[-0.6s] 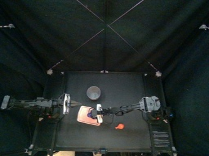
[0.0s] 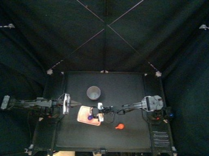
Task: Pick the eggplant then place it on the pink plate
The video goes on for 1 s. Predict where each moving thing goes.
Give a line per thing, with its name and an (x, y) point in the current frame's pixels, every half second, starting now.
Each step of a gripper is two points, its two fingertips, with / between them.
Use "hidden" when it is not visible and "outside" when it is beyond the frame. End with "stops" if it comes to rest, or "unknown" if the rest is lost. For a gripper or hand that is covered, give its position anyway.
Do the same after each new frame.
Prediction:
right gripper: (89, 110)/(89, 119) (104, 99)/(104, 106) (122, 99)/(121, 106)

